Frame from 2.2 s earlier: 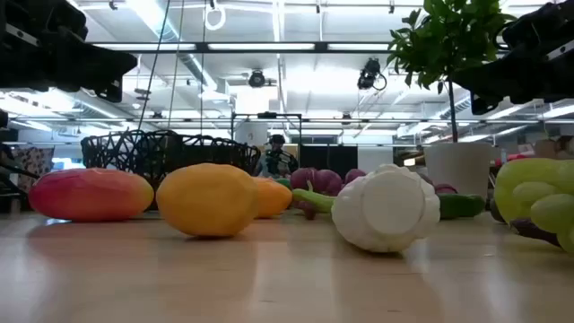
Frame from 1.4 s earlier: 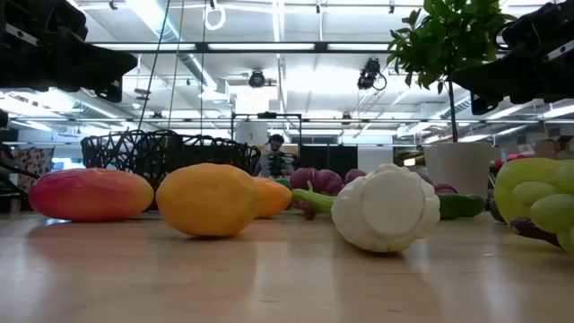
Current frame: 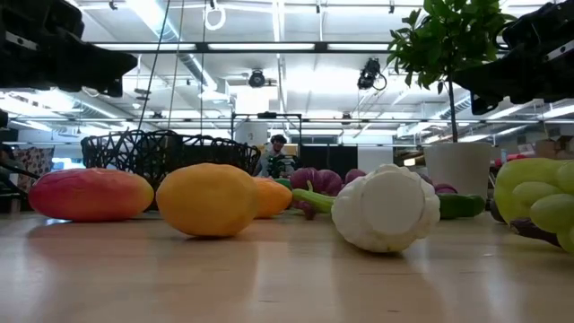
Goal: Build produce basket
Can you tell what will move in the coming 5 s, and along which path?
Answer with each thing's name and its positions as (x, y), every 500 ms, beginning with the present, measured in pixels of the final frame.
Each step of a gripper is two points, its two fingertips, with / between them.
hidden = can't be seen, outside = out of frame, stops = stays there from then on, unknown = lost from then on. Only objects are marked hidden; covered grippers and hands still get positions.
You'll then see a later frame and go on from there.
robot's left gripper: (138, 63)/(134, 62) (157, 57)/(156, 54) (203, 9)/(203, 7) outside outside (191, 24)/outside (96, 44)/outside (25, 67)/outside outside outside outside
robot's right gripper: (451, 81)/(451, 82) (450, 82)/(450, 82) (444, 47)/(444, 47) (395, 12)/(395, 13) outside (325, 6)/(326, 10) (369, 54)/(372, 84) (444, 40)/(442, 74) (494, 8)/(488, 47) outside/(508, 36) outside/(516, 31)

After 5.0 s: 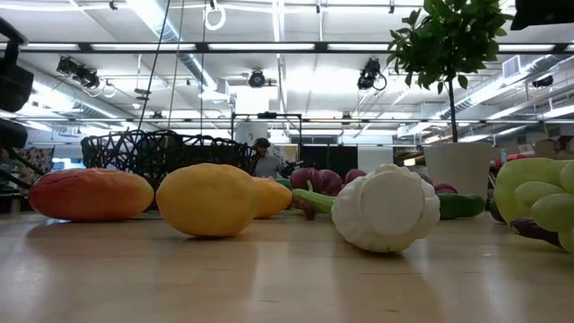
orange carrot with green leaves: hidden hidden (76, 56) (166, 66) hidden hidden hidden hidden hidden hidden hidden
orange mango: (255, 197) (255, 197) (255, 197) (255, 197) (255, 197) (255, 197) (255, 197) (250, 197) (246, 197) (242, 197) (253, 179)
robot's left gripper: outside outside (55, 82)/(27, 69) (200, 72)/(202, 66) (188, 94)/(194, 85) (235, 72)/(240, 50) (275, 119)/(277, 99) (265, 163)/(256, 157) (256, 181)/(246, 175) (247, 204)/(238, 203) (261, 191)/(260, 188)
robot's right gripper: outside/(516, 31) outside/(501, 35) outside/(502, 35) (469, 1)/(479, 38) (438, 23)/(457, 52) (450, 27)/(470, 56) outside outside outside outside outside

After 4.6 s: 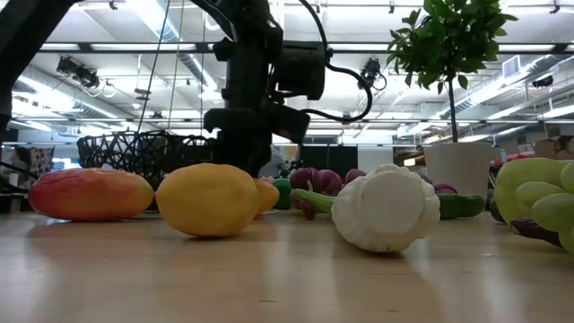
orange mango: (241, 197) (257, 174) (247, 126) (231, 103) (212, 124) hidden hidden hidden hidden hidden hidden
robot's left gripper: (246, 205)/(238, 203) (266, 176)/(266, 171) (265, 115)/(272, 106) (233, 108)/(244, 104) (215, 137)/(227, 134) (213, 127)/(225, 121) (243, 106)/(234, 92) (247, 120)/(225, 115) (202, 97)/(212, 59) (197, 113)/(247, 90) (199, 162)/(256, 153)
robot's right gripper: outside outside outside (540, 3)/(554, 39) (521, 16)/(539, 47) (516, 22)/(533, 52) (535, 19)/(543, 51) (527, 14)/(538, 47) (545, 1)/(547, 39) outside/(570, 34) outside

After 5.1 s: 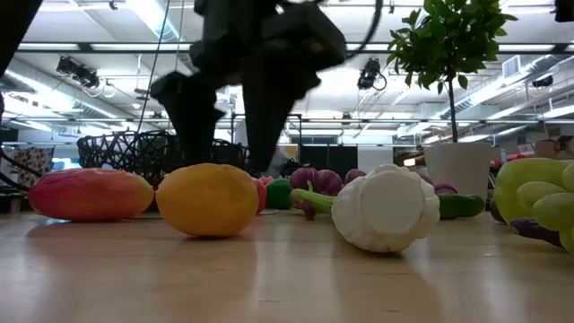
yellow mango: (207, 200) (209, 200) (216, 177) (222, 100) (193, 145) (170, 182) stops
robot's left gripper: (196, 178)/(256, 171) (186, 207)/(238, 208) (206, 178)/(239, 172) (219, 93)/(236, 85) (207, 102)/(218, 102) (205, 107)/(216, 105) (257, 66)/(280, 46) (268, 23)/outside outside outside outside
robot's right gripper: outside outside outside outside/(553, 37) (501, 11)/(519, 45) (490, 23)/(512, 53) (516, 58)/(530, 79) (480, 104)/(484, 120) (446, 152)/(435, 158) (453, 189)/(434, 187) (448, 210)/(436, 207)

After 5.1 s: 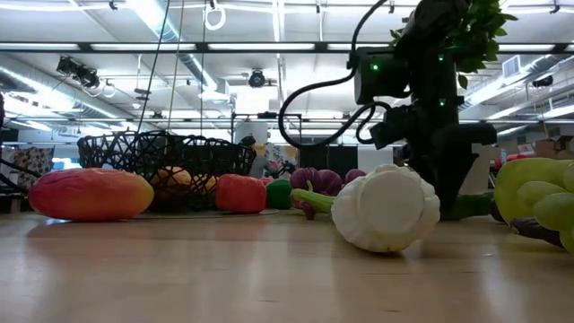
green cucumber: (440, 206) (425, 142) (348, 77) (302, 17) (292, 3) (290, 1) (286, 2) (257, 15) (186, 53) (147, 102) hidden
robot's left gripper: outside (245, 1)/outside outside outside outside outside outside (274, 5)/outside (209, 53)/(217, 49) (168, 108)/(175, 109) (171, 119)/(183, 120)
robot's right gripper: (446, 209)/(437, 207) (419, 145)/(418, 150) (321, 56)/(326, 69) outside/(294, 2) outside outside outside outside/(296, 16) (328, 42)/(343, 75) (351, 47)/(367, 78) (393, 52)/(409, 81)

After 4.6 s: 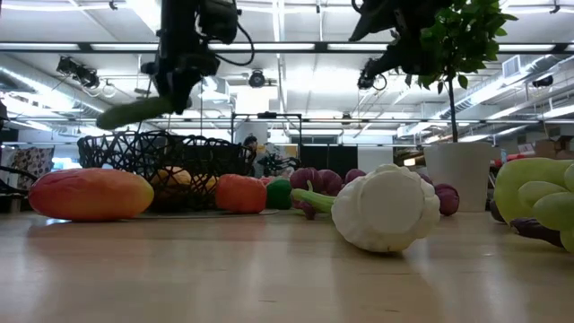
dark purple eggplant: (535, 209) (535, 209) (535, 209) (535, 209) (534, 208) (531, 202) (527, 196) (496, 165) (400, 55) (342, 5) (309, 6)
robot's left gripper: (171, 115)/(180, 116) (170, 119)/(184, 121) (195, 118)/(215, 109) (261, 48)/(275, 20) outside outside outside outside (286, 1)/outside outside outside
robot's right gripper: (355, 46)/(371, 77) (416, 55)/(432, 83) (555, 64)/outside (567, 91)/outside (549, 142)/(532, 149) (562, 192)/(527, 191) (558, 204)/(539, 205) (504, 158)/(501, 161) (391, 43)/(394, 53) outside/(343, 5) outside/(323, 3)

